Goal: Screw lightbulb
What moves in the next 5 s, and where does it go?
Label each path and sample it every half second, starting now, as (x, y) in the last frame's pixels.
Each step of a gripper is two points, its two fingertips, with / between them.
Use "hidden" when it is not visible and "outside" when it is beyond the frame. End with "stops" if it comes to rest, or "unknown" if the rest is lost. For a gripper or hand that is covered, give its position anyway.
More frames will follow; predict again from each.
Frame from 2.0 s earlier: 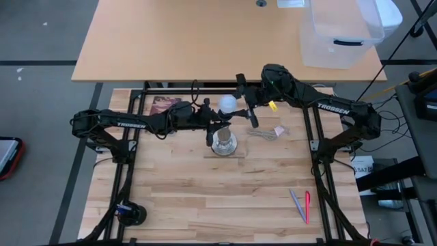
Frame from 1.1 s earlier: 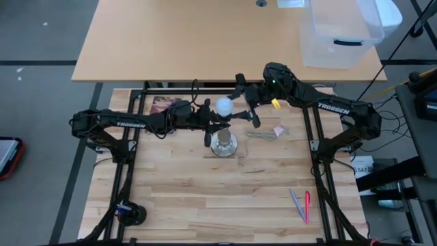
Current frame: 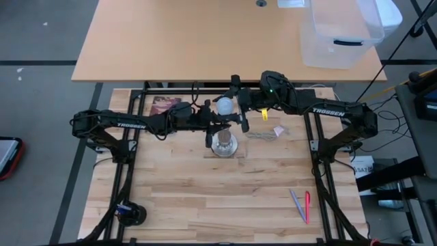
white light bulb: (225, 107) (228, 113) (228, 119) (227, 124) (225, 126) (223, 126) (225, 119) (226, 111) (227, 108) stops
silver lamp base with socket: (224, 137) (224, 141) (223, 145) (221, 150) (218, 154) (218, 154) (222, 149) (225, 143) (225, 139) stops
bundled power cord with tag: (266, 135) (264, 138) (263, 141) (260, 144) (257, 148) (257, 149) (261, 143) (265, 135) (267, 131) stops
robot's left gripper: (229, 125)/(230, 128) (230, 133)/(229, 136) (228, 139)/(227, 142) (226, 144)/(224, 147) (225, 145)/(223, 148) (225, 144)/(224, 147) (228, 139)/(227, 142) (230, 126)/(231, 129) (230, 123)/(230, 126) stops
robot's right gripper: (215, 117)/(213, 103) (221, 126)/(215, 112) (224, 135)/(215, 122) (225, 138)/(214, 127) (225, 138)/(213, 127) (224, 134)/(210, 118) (222, 130)/(209, 112) (214, 112)/(208, 91) (232, 103)/(230, 81) (258, 91)/(259, 70) (252, 106)/(253, 89)

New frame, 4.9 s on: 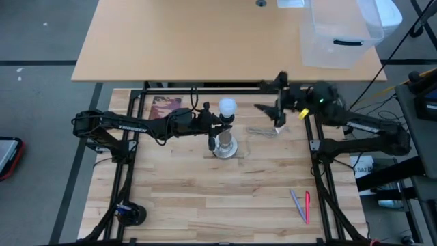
robot's left gripper: (230, 122)/(231, 125) (230, 122)/(231, 125) (230, 122)/(231, 125) (230, 122)/(231, 125) (230, 122)/(231, 126) (231, 128)/(231, 131) (230, 133)/(229, 136) (229, 134)/(229, 138) (230, 129)/(230, 132) (230, 120)/(231, 124) (230, 119)/(231, 122)
robot's right gripper: (255, 103)/(256, 86) (243, 114)/(243, 96) (230, 113)/(229, 96) (217, 118)/(216, 100) (214, 117)/(213, 104) (220, 124)/(217, 111) (225, 130)/(218, 117) (219, 130)/(210, 112) (226, 121)/(219, 99) (224, 109)/(225, 88) (214, 111)/(220, 92)

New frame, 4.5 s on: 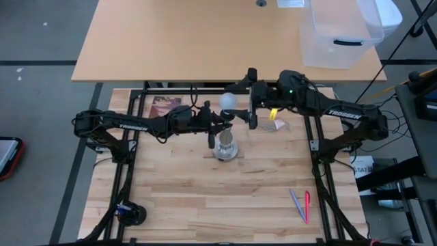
white light bulb: (228, 103) (228, 105) (227, 107) (227, 109) (230, 114) (232, 117) (230, 118) (227, 119) (227, 115) (228, 114) (228, 112)
robot's left gripper: (230, 120)/(231, 124) (230, 119)/(231, 122) (230, 119)/(231, 123) (231, 124)/(231, 127) (230, 133)/(230, 137) (230, 135)/(229, 138) (230, 137)/(229, 140) (229, 137)/(228, 140) (229, 134)/(228, 137) (230, 131)/(229, 134) (230, 130)/(230, 133)
robot's right gripper: (224, 109)/(225, 88) (214, 111)/(220, 92) (212, 108)/(217, 95) (211, 116)/(214, 102) (216, 129)/(212, 115) (225, 130)/(217, 117) (227, 132)/(217, 118) (223, 129)/(213, 111) (235, 115)/(228, 92) (264, 100)/(264, 77) (250, 113)/(249, 93)

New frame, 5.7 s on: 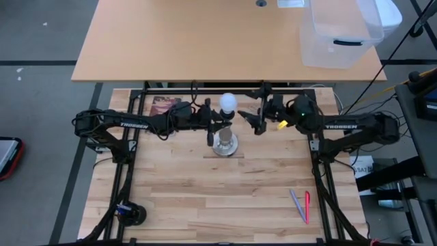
white light bulb: (228, 103) (226, 96) (223, 91) (222, 88) (221, 89) (221, 95) (222, 101) (224, 107) (223, 112) (220, 118) (218, 121)
silver lamp base with socket: (225, 135) (225, 130) (223, 125) (221, 123) (221, 122) (222, 125) (223, 128) (223, 136) (222, 142) (220, 147) (219, 151)
robot's left gripper: (230, 119)/(230, 122) (228, 113)/(229, 116) (226, 107)/(227, 110) (223, 102)/(225, 105) (224, 104)/(226, 107) (228, 113)/(229, 116) (230, 122)/(230, 125) (229, 129)/(229, 133) (227, 135)/(226, 138) (224, 141)/(223, 144) (222, 144)/(220, 147)
robot's right gripper: (238, 111)/(241, 93) (226, 107)/(231, 89) (211, 98)/(221, 82) (212, 90)/(224, 77) (211, 92)/(221, 81) (212, 101)/(219, 88) (215, 109)/(219, 95) (220, 116)/(218, 101) (228, 121)/(222, 106) (227, 127)/(217, 113) (220, 128)/(208, 114)

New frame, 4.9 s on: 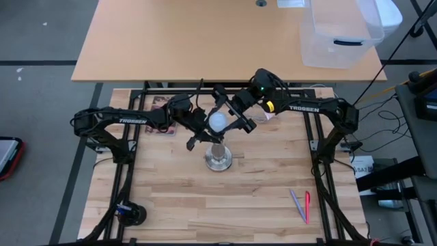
white light bulb: (218, 122) (217, 120) (216, 119) (216, 118) (218, 120) (221, 119) (224, 116) stops
robot's left gripper: (222, 144)/(220, 147) (223, 143)/(221, 146) (223, 142)/(222, 145) (224, 140)/(223, 143) (225, 140)/(223, 143) (226, 139)/(225, 142) (229, 134)/(229, 137) (230, 134)/(229, 138) (230, 134)/(229, 137) (230, 131)/(230, 134) (230, 130)/(230, 133)
robot's right gripper: (220, 128)/(209, 115) (219, 125)/(208, 111) (218, 123)/(208, 110) (218, 124)/(205, 107) (225, 126)/(210, 108) (237, 116)/(226, 93) (246, 118)/(243, 95) (265, 113)/(264, 89) (274, 117)/(276, 95) (256, 121)/(257, 100) (244, 119)/(248, 98)

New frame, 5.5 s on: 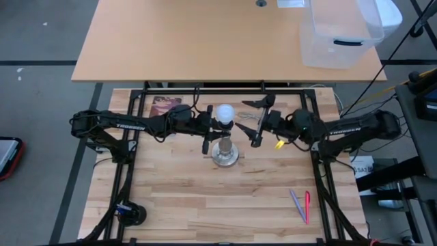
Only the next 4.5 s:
white light bulb: (225, 113) (225, 112) (224, 112) (225, 113) (226, 115) (224, 117) (224, 121) stops
robot's left gripper: (230, 130)/(230, 134) (230, 128)/(230, 132) (230, 128)/(230, 132) (230, 128)/(230, 132) (230, 129)/(230, 133) (230, 135)/(229, 138) (228, 142)/(227, 145) (228, 141)/(227, 144) (228, 143)/(226, 146) (226, 144)/(225, 147)
robot's right gripper: (235, 122)/(242, 101) (229, 125)/(237, 106) (212, 123)/(223, 104) (215, 118)/(227, 102) (217, 120)/(225, 107) (218, 127)/(222, 112) (218, 131)/(217, 115) (227, 128)/(221, 113) (229, 128)/(221, 114) (226, 130)/(216, 116)

